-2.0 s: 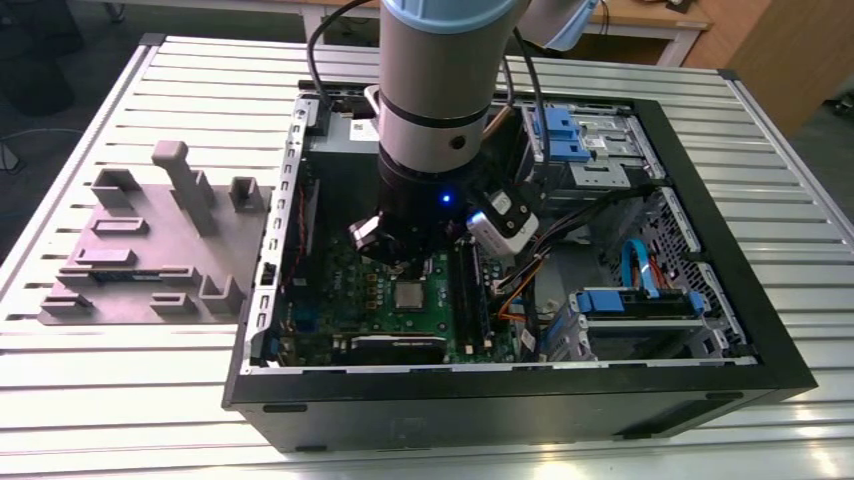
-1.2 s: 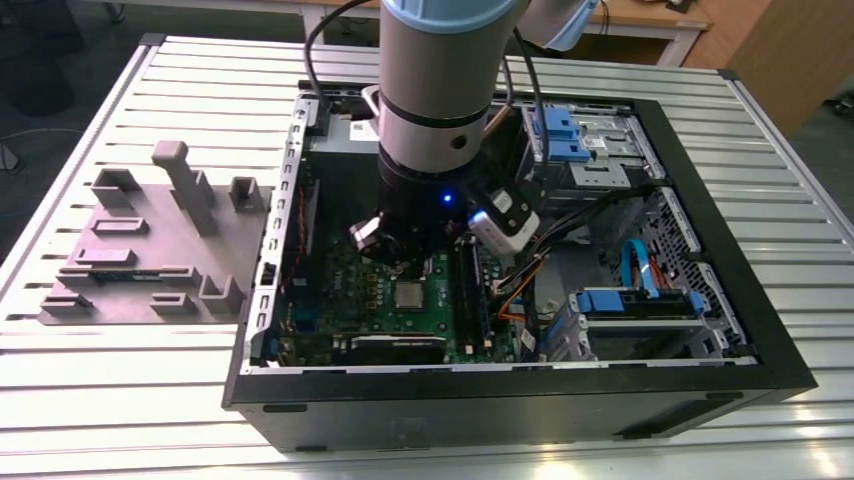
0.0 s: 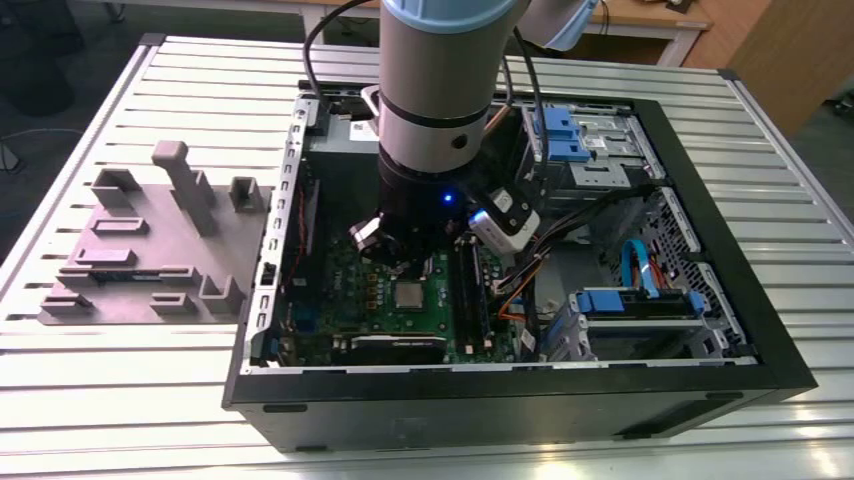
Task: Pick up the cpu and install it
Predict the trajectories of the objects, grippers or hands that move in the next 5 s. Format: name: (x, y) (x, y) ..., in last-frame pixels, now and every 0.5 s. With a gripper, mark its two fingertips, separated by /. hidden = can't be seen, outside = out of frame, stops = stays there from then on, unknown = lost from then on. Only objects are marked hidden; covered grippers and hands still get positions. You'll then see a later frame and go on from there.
gripper: (419, 276)/(418, 276) (419, 276)/(419, 276) (426, 276)/(426, 276) (426, 276)/(426, 276) (426, 276)/(426, 276) (426, 276)/(426, 276) (426, 276)/(426, 276) (427, 276)/(426, 276) (427, 276)/(427, 276) (430, 271)/(430, 271) (435, 263)/(435, 263)

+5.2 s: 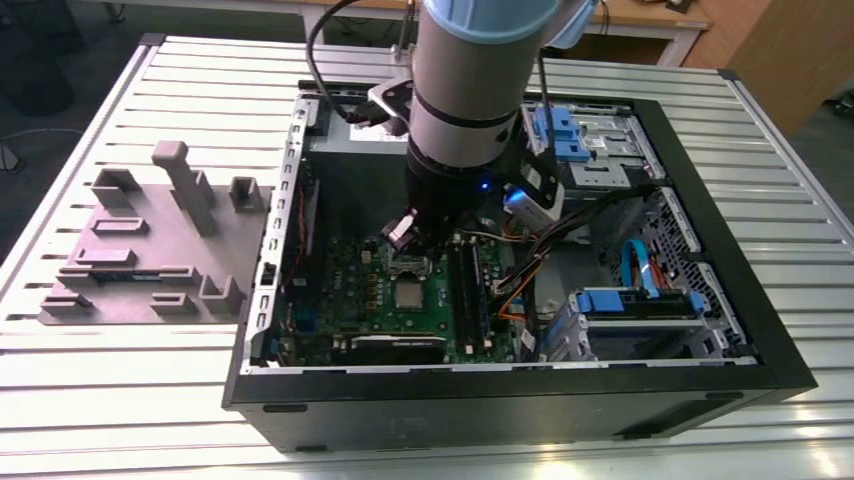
gripper: (436, 258)/(436, 258) (441, 245)/(441, 245) (441, 245)/(441, 245) (441, 245)/(441, 245) (441, 245)/(441, 245) (441, 245)/(441, 245) (441, 241)/(440, 241) (442, 241)/(442, 241) (448, 239)/(448, 239) stops

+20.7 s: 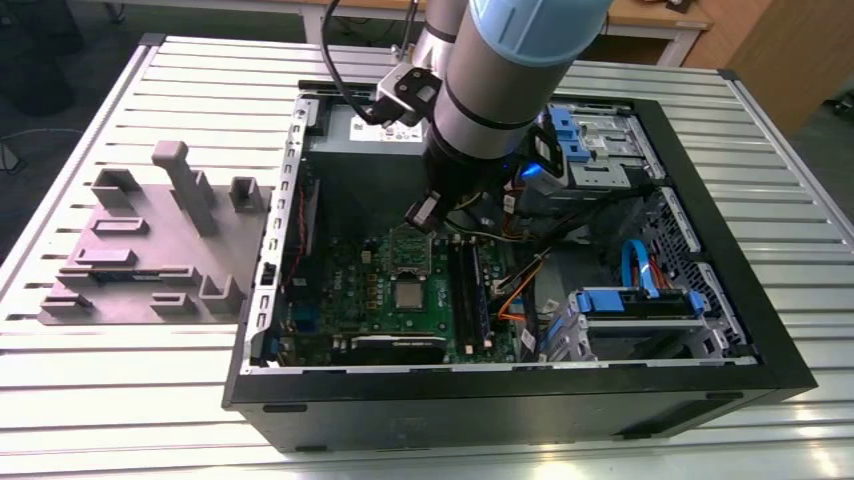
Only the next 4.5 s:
metal CPU socket retention plate: (410, 248) (410, 250) (410, 251) (410, 253) (410, 255) (410, 258) (408, 261) (408, 267) (408, 279) (408, 296)
gripper: (438, 222)/(438, 222) (438, 223)/(438, 223) (436, 226)/(436, 226) (436, 230)/(436, 230) (435, 233)/(435, 234) (435, 237)/(435, 237) (436, 242)/(436, 242) (436, 248)/(436, 248) (436, 253)/(436, 253) (434, 256)/(434, 256)

